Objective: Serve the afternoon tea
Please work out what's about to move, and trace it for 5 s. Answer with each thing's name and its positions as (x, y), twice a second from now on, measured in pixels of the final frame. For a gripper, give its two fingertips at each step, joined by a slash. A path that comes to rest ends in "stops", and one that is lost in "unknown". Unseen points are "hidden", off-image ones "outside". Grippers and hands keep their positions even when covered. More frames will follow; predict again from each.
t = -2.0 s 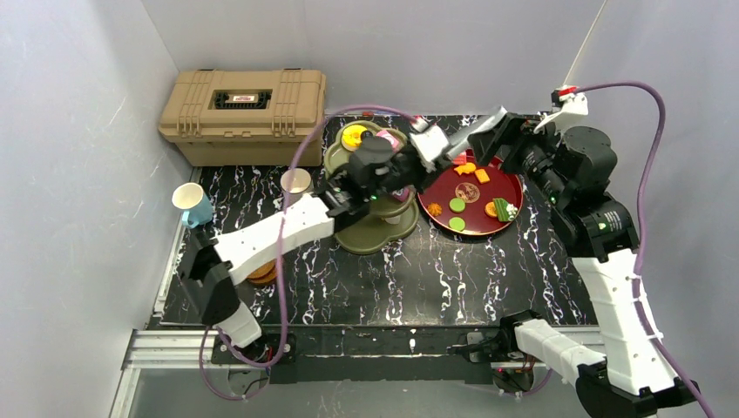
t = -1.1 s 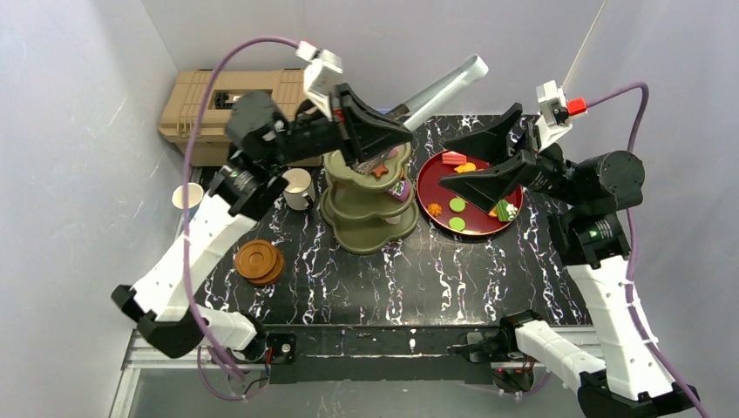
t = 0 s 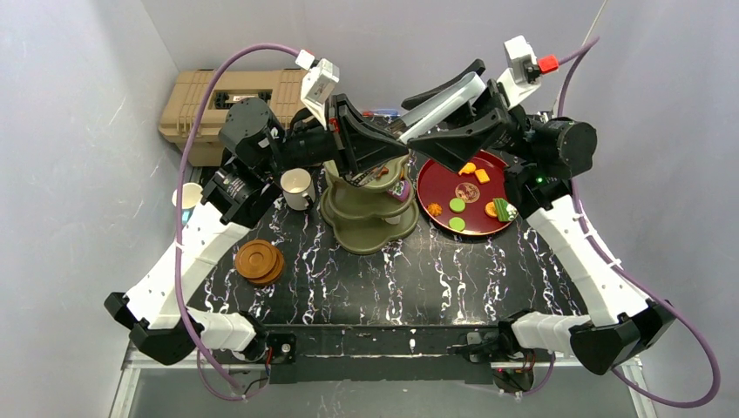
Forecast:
metal serving tongs: (417, 127) (427, 117) (438, 121) (476, 145) (474, 152) (470, 145) (466, 143) (463, 143) (464, 143) (465, 147) (464, 156)
pink layered cake slice: hidden (454, 157) (454, 157) (454, 157) (454, 157) (454, 157) (454, 157) (453, 156) (453, 157) (448, 163) (436, 176)
robot's left gripper: (408, 143)/(409, 145) (405, 131)/(409, 143) (369, 100)/(397, 140) (358, 121)/(386, 158) (352, 135)/(379, 172) (350, 147)/(376, 183) stops
robot's right gripper: (408, 138)/(403, 103) (397, 119)/(398, 110) (416, 112)/(424, 107) (472, 135)/(481, 134) (468, 134)/(477, 134) (469, 124)/(479, 124) (465, 125)/(482, 126) (461, 124)/(476, 125) (463, 123)/(473, 123) (467, 117)/(478, 117) (476, 136)/(488, 134)

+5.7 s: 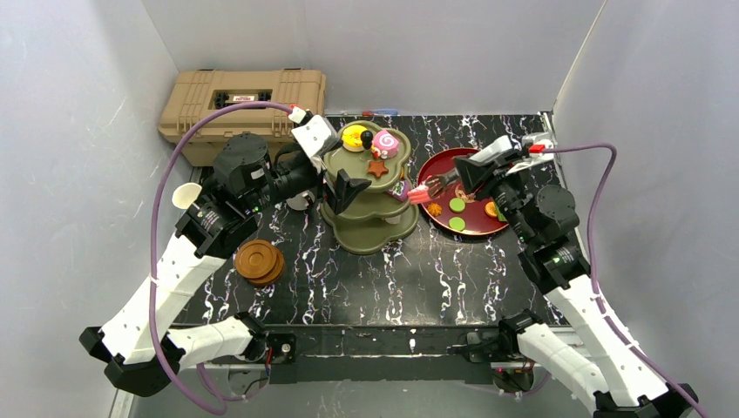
metal serving tongs: (462, 169) (436, 183) (420, 195) (421, 194) (410, 196) (413, 196) (416, 196) (428, 196) (472, 195) (508, 193) (509, 191)
pink layered cake slice: (419, 194) (396, 208) (381, 215) (380, 206) (371, 206) (374, 204) (378, 203) stops
robot's right gripper: (456, 157)/(466, 154) (423, 168)/(432, 164) (412, 185)/(422, 181) (418, 180)/(428, 178) (406, 182)/(416, 180) (408, 185)/(418, 183) (407, 187)/(425, 182) (417, 185)/(430, 182) (479, 165)/(491, 167) (524, 174)/(535, 178) (518, 167)/(533, 172)

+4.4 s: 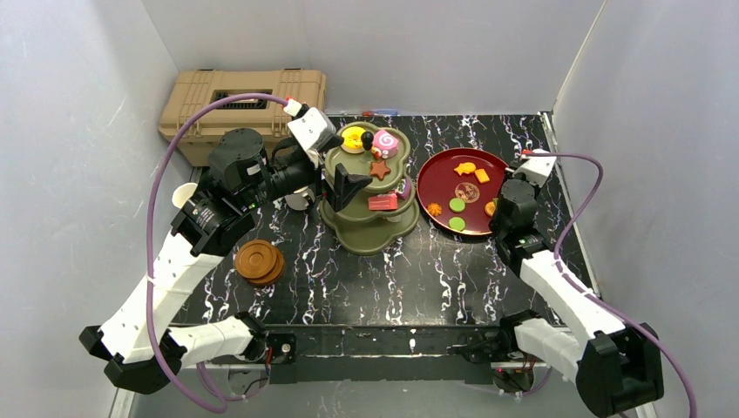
metal serving tongs: (508, 194) (509, 191) (508, 188) (506, 189) (498, 188) (486, 185) (491, 186) (503, 188) stops
green layered cake slice: hidden (503, 208) (502, 208) hidden hidden hidden hidden (494, 206) (494, 206) (491, 207) (489, 210)
robot's right gripper: (520, 172)/(531, 176) (520, 170)/(534, 175) (514, 160)/(530, 165) (511, 164)/(525, 168) (509, 163)/(522, 166) (482, 152)/(493, 153) (497, 151)/(508, 152) (509, 159)/(520, 160) (506, 161)/(526, 165) stops

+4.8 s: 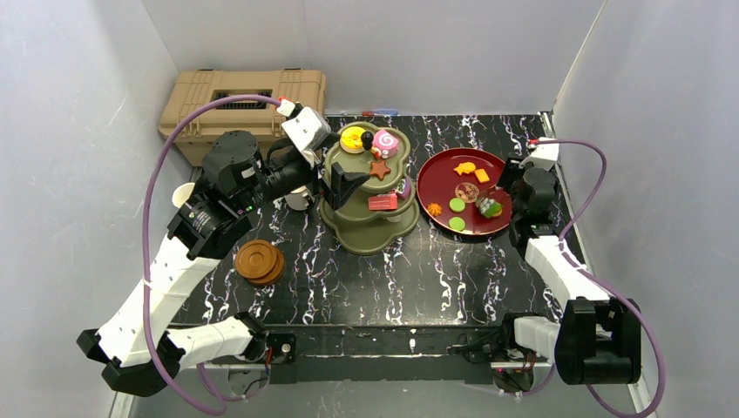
metal serving tongs: (503, 188) (499, 197) (496, 200) (498, 200) (500, 200) (494, 201) (486, 203) (483, 205) (487, 208) (492, 206) (489, 192)
green layered cake slice: (490, 208) (486, 214) (485, 216) (485, 217) (485, 217) (483, 219) (481, 223) (479, 229) stops
robot's left gripper: (341, 137)/(370, 173) (341, 137)/(370, 173) (340, 136)/(369, 173) (343, 140)/(371, 176) (368, 151)/(390, 187) (424, 181)/(439, 215) (434, 186)/(452, 219) (438, 197)/(455, 230) (473, 189)/(491, 222) (456, 217)/(471, 250) (484, 167)/(503, 204)
robot's right gripper: (509, 164)/(528, 167) (501, 166)/(514, 167) (496, 167)/(503, 167) (497, 171)/(504, 172) (503, 167)/(511, 168) (510, 169)/(517, 171) (508, 177)/(515, 180) (509, 182)/(515, 186) (520, 187)/(525, 191) (525, 184)/(531, 189) (532, 161)/(537, 167)

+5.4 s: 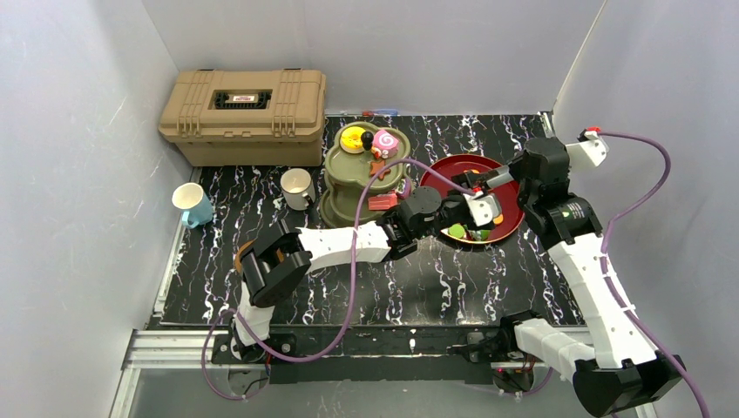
metal serving tongs: (486, 181) (482, 178) (459, 134) (456, 131) (462, 133) (470, 145) (480, 178) (488, 203) stops
green layered cake slice: (477, 232) (476, 230) (476, 230) (476, 230) (476, 230) (478, 229) (482, 226) (489, 223) stops
robot's left gripper: (488, 176)/(499, 203) (485, 177)/(488, 183) (457, 143)/(462, 149) (451, 144)/(455, 150) (452, 145)/(456, 151) (440, 128)/(462, 166) (406, 116)/(434, 149) (403, 118)/(432, 150) (399, 115)/(428, 146) (395, 112)/(425, 142) (392, 110)/(422, 140)
robot's right gripper: (522, 153)/(526, 159) (509, 144)/(522, 159) (462, 138)/(490, 141) (442, 138)/(461, 129) (447, 120)/(455, 118) (464, 150)/(476, 149) (474, 183)/(489, 181) (480, 174)/(501, 173) (487, 175)/(501, 175) (483, 184)/(501, 183) (488, 186)/(502, 186)

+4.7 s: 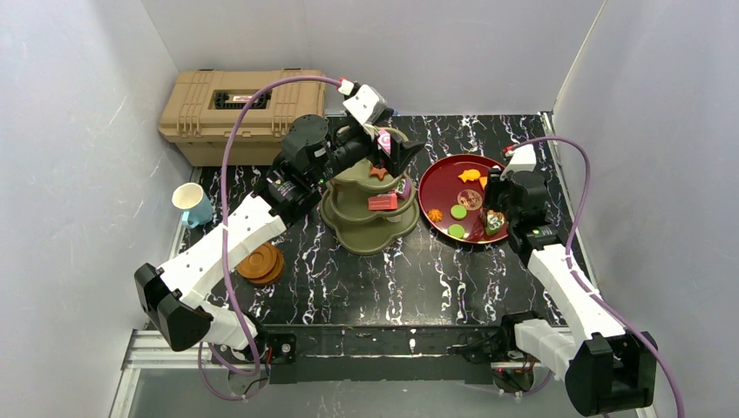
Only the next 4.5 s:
metal serving tongs: (494, 203) (491, 200) (494, 190) (495, 202) (496, 204) (497, 204) (497, 203) (487, 193) (456, 195) (422, 210)
green layered cake slice: (493, 222) (488, 223) (486, 223) (487, 223) (487, 223) (488, 223) (487, 224) (472, 208) (435, 215) (398, 230)
robot's left gripper: (394, 111)/(424, 141) (391, 109)/(421, 139) (374, 97)/(407, 127) (373, 98)/(406, 127) (373, 98)/(407, 127) (373, 98)/(406, 127) (373, 98)/(406, 127) (372, 97)/(405, 126) (365, 96)/(399, 124) (361, 97)/(396, 124)
robot's right gripper: (486, 187)/(502, 186) (487, 182)/(501, 182) (495, 170)/(508, 170) (494, 183)/(507, 183) (496, 184)/(508, 184) (492, 186)/(510, 186) (496, 186)/(509, 186) (496, 173)/(510, 173) (472, 176)/(484, 176) (416, 195)/(427, 193)

